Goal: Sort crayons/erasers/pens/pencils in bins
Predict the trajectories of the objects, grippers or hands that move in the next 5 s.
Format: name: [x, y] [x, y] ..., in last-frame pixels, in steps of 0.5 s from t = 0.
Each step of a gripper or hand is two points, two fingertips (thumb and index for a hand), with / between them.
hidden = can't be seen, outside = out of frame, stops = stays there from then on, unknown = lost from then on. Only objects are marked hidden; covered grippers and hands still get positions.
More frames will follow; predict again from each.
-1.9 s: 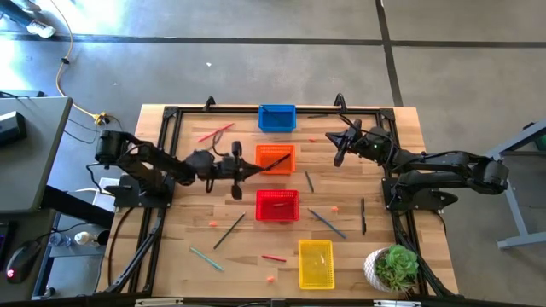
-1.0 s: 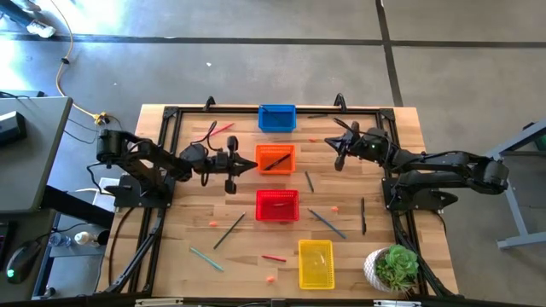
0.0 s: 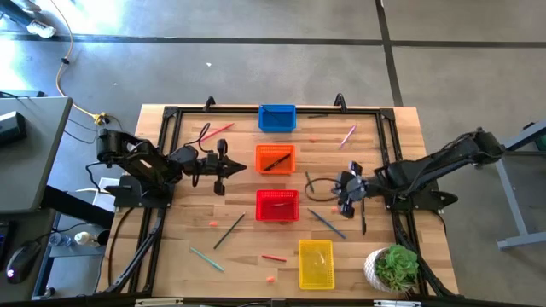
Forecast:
orange cap eraser: [334, 209] [334, 209] hidden hidden hidden hidden hidden hidden hidden hidden [311, 259]
robot's left gripper: [247, 167]/[247, 167] [247, 163]/[247, 163] [247, 164]/[247, 164] [247, 164]/[247, 164] [247, 165]/[247, 165] [247, 171]/[247, 171] [248, 178]/[248, 178] [248, 182]/[248, 182] [248, 184]/[248, 184] [250, 172]/[250, 172] [248, 142]/[248, 142]
robot's right gripper: [331, 192]/[331, 191] [337, 209]/[339, 198] [333, 214]/[334, 204] [332, 210]/[332, 208] [320, 226]/[320, 226] [314, 263]/[314, 262] [310, 258]/[310, 257] [311, 261]/[312, 256] [308, 259]/[307, 257] [294, 224]/[294, 224] [305, 181]/[305, 181]

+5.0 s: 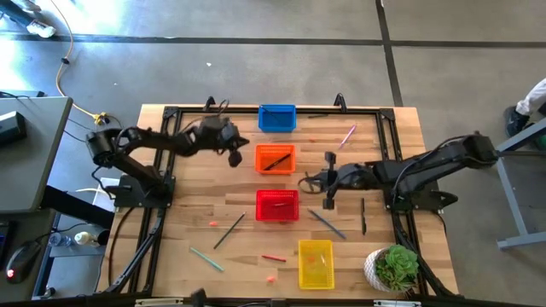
hot pink pen: hidden [216, 132] [216, 132] [216, 132] [216, 132] [215, 132] [213, 129] [210, 126] stops
robot's left gripper: [248, 142]/[248, 142] [230, 126]/[230, 126] [227, 121]/[228, 124] [226, 122]/[227, 125] [225, 124]/[227, 129] [226, 128]/[226, 129] [224, 125]/[224, 125] [229, 123]/[229, 123] [227, 124]/[228, 125] [222, 122]/[225, 127] [219, 119]/[220, 124]

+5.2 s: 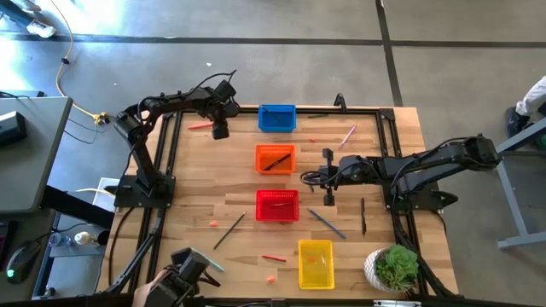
hot pink pen: [207, 125] [207, 125] [207, 125] [207, 127] [215, 126] [224, 126] [232, 119] [248, 103] [270, 95] [279, 102] [279, 105]
human hand: [172, 287]/[166, 270] [177, 281]/[171, 265] [179, 285]/[174, 270] [179, 287]/[175, 275] [180, 289]/[173, 276] [181, 290]/[172, 277] [182, 291]/[171, 277] outside [230, 277]/[211, 278] [237, 276]/[214, 275] [236, 283]/[215, 276]
robot's left gripper: [221, 118]/[222, 124] [223, 117]/[224, 124] [223, 125]/[223, 130] [222, 130]/[222, 130] [226, 127]/[226, 128] [239, 122]/[239, 122] [240, 117]/[240, 117] [250, 93]/[250, 93] [266, 82]/[266, 82] [269, 89]/[269, 89] [267, 94]/[267, 94]

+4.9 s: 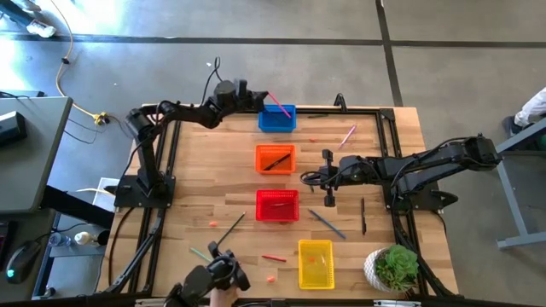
hot pink pen: [279, 105] [278, 107] [279, 107] [275, 114] [277, 119] stops
human hand: [236, 282]/[215, 276] [237, 284]/[216, 277] [236, 287]/[215, 279] [232, 284]/[211, 278] [224, 287]/[203, 279] outside [220, 298]/[213, 286] [221, 297]/[209, 294] outside outside outside
robot's left gripper: [267, 93]/[267, 93] [266, 97]/[266, 97] [266, 99]/[268, 100] [265, 99]/[267, 101] [262, 94]/[264, 96] [257, 86]/[257, 86] [265, 92]/[265, 93] [261, 101]/[261, 101] [260, 128]/[260, 128] [256, 148]/[256, 148] [248, 154]/[248, 154]
robot's right gripper: [304, 180]/[304, 180] [304, 180]/[304, 180] [304, 180]/[304, 180] [304, 180]/[304, 180] [304, 181]/[304, 181] [304, 181]/[304, 181] [305, 181]/[305, 181] [305, 176]/[305, 176] [311, 164]/[311, 164] [315, 164]/[315, 164] [314, 173]/[319, 166]

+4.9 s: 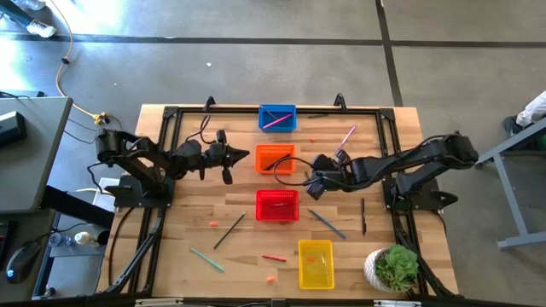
robot's left gripper: [249, 153]/[249, 153] [246, 156]/[246, 156] [247, 162]/[247, 162] stops
robot's right gripper: [313, 172]/[317, 167] [313, 178]/[318, 173] [308, 180]/[313, 175] [306, 181]/[311, 177] [309, 180]/[310, 180] [312, 183]/[312, 182] [306, 190]/[307, 189] [279, 197]/[279, 196] [276, 205]/[276, 204] [277, 209]/[277, 207] [272, 208]/[271, 202]

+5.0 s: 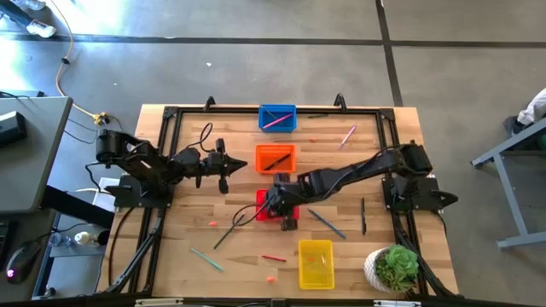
light pink and lilac pen: [347, 136] [347, 136] [347, 136] hidden hidden hidden hidden hidden hidden [303, 153] [299, 175]
robot's left gripper: [247, 163]/[247, 163] [247, 159]/[247, 159] [247, 159]/[247, 159] [249, 159]/[249, 159] [249, 159]/[249, 159] [249, 159]/[249, 159] [249, 160]/[249, 160] [247, 157]/[247, 157] [251, 159]/[251, 159] [269, 170]/[268, 173] [281, 172]/[278, 183]
robot's right gripper: [272, 208]/[271, 202] [285, 164]/[285, 164] [303, 147]/[303, 147] [333, 139]/[333, 139] [343, 140]/[344, 140] [344, 135]/[350, 137] [344, 140]/[349, 141] [343, 144]/[344, 144] [322, 144]/[323, 144] [307, 152]/[307, 152] [299, 181]/[299, 180]

